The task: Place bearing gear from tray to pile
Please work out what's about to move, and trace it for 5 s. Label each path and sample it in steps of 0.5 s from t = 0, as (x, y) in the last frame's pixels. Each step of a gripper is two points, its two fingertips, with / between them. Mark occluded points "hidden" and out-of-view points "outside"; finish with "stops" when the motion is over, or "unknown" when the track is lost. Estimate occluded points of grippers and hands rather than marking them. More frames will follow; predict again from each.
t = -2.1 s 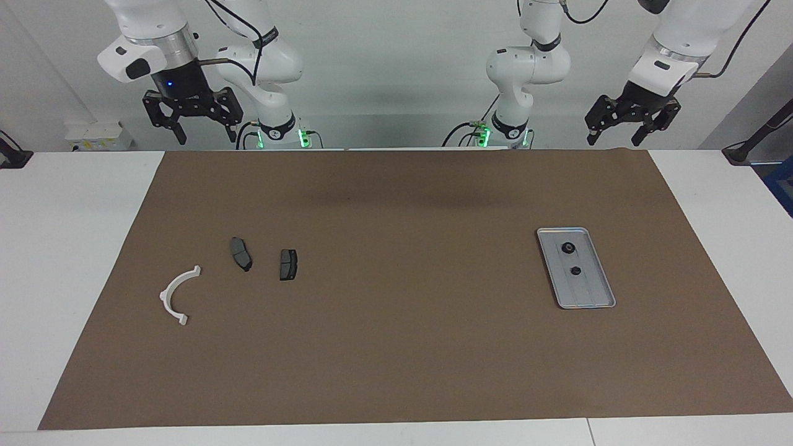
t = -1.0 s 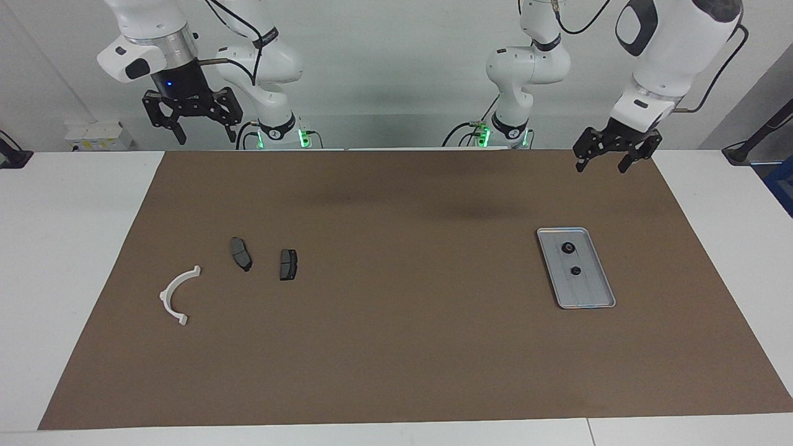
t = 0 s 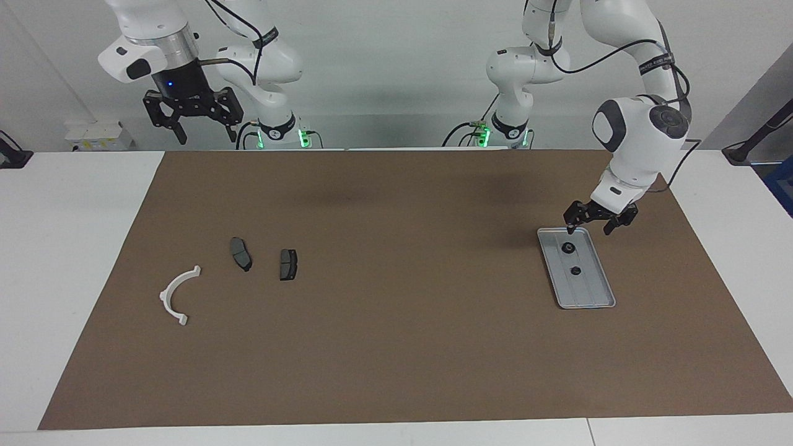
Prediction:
larger black bearing gear: (567, 248) (567, 248) (567, 248) (559, 247) (515, 240) (442, 238) (417, 254) stops
robot's left gripper: (572, 238)/(605, 238) (560, 247)/(592, 247) (554, 246)/(582, 246) (563, 248)/(574, 248) (543, 241)/(556, 239) (425, 233)/(438, 230) (411, 259)/(423, 255) (409, 260)/(427, 255) (483, 243)/(518, 235) (595, 245)/(632, 242) (573, 267)/(607, 265)
robot's right gripper: (186, 141)/(232, 139) (186, 141)/(232, 139) (186, 141)/(232, 139) (186, 141)/(232, 139) (186, 141)/(232, 139) (186, 141)/(232, 139) (196, 163)/(240, 161) (213, 206)/(254, 205) (247, 225)/(285, 225) (325, 231)/(360, 235) (388, 234)/(420, 243)

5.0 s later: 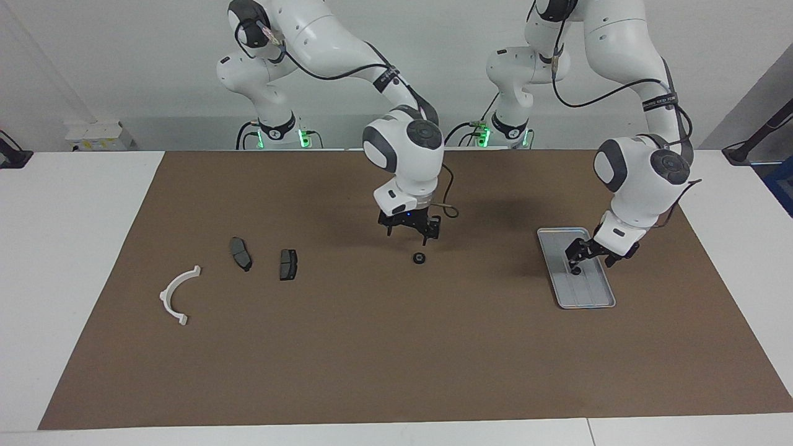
larger black bearing gear: (419, 258) (419, 258) (419, 258) (419, 258) (415, 260) (399, 263) (341, 271) (251, 298) (242, 309) (239, 316) (239, 316)
smaller black bearing gear: (575, 270) (575, 270) (575, 270) (575, 270) (581, 264) (587, 253) (555, 241) (409, 228) (409, 241) (410, 250) (410, 250)
robot's left gripper: (574, 267)/(607, 265) (567, 266)/(599, 264) (565, 269)/(597, 268) (562, 273)/(589, 273) (569, 274)/(577, 274) (592, 251)/(602, 251) (490, 238)/(499, 236) (406, 232)/(415, 230) (404, 252)/(412, 250) (405, 255)/(413, 253) (404, 257)/(427, 250)
robot's right gripper: (391, 235)/(423, 244) (401, 252)/(429, 263) (406, 254)/(433, 265) (407, 256)/(430, 265) (413, 259)/(424, 263) (390, 264)/(402, 269) (287, 273)/(301, 276) (241, 299)/(254, 302) (231, 314)/(244, 316) (231, 317)/(245, 320) (212, 312)/(250, 315)

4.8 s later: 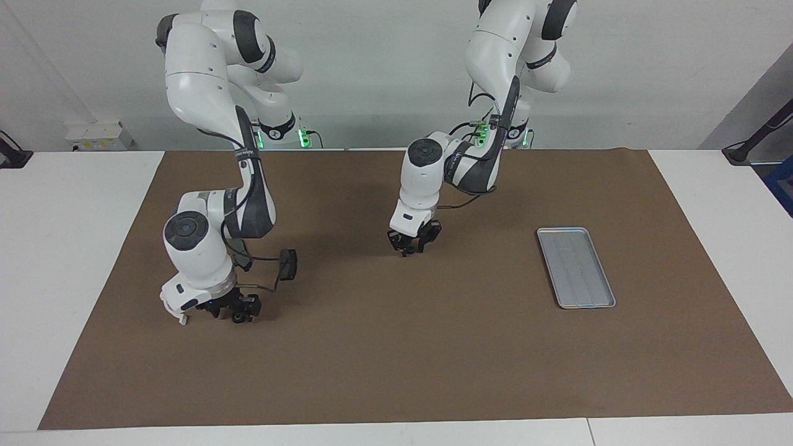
smaller black bearing gear: (410, 250) (410, 250) (410, 250) (410, 250) (410, 250) (410, 250) (410, 250) (410, 252) (389, 257) (372, 260) (276, 303)
robot's left gripper: (403, 256)/(418, 252) (445, 245)/(478, 234) (643, 185)/(680, 175) (615, 157)/(653, 150) (612, 155)/(651, 148) (608, 153)/(648, 147) (609, 151)/(649, 147) (604, 151)/(645, 148) (599, 151)/(641, 149) (595, 156)/(637, 154) (594, 156)/(636, 154)
robot's right gripper: (219, 315)/(249, 318) (211, 301)/(251, 304) (294, 255)/(330, 265) (370, 223)/(402, 238) (401, 236)/(430, 250) (397, 248)/(425, 262) (397, 250)/(421, 262) (406, 255)/(412, 258) (393, 252)/(399, 256) (302, 283)/(310, 285) (266, 309)/(274, 310)

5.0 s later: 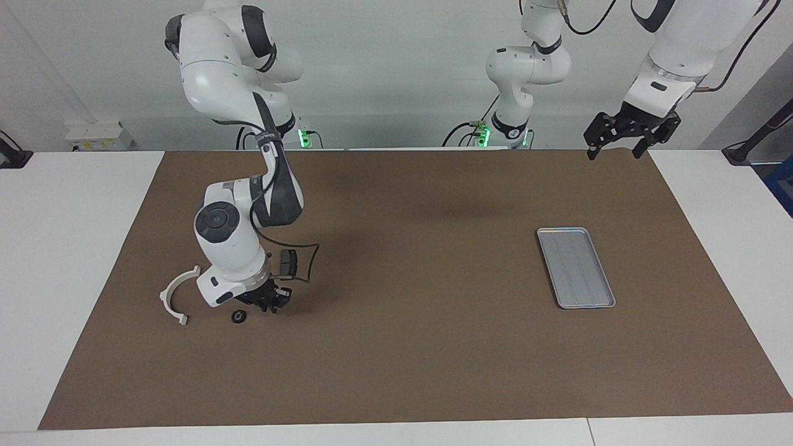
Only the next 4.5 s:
robot's right gripper: (266, 310)/(274, 311) (266, 315)/(276, 316) (254, 312)/(289, 315) (241, 310)/(277, 314) (222, 285)/(262, 285) (212, 214)/(257, 211) (217, 160)/(262, 157) (213, 169)/(258, 165) (211, 182)/(256, 178) (204, 180)/(250, 176)

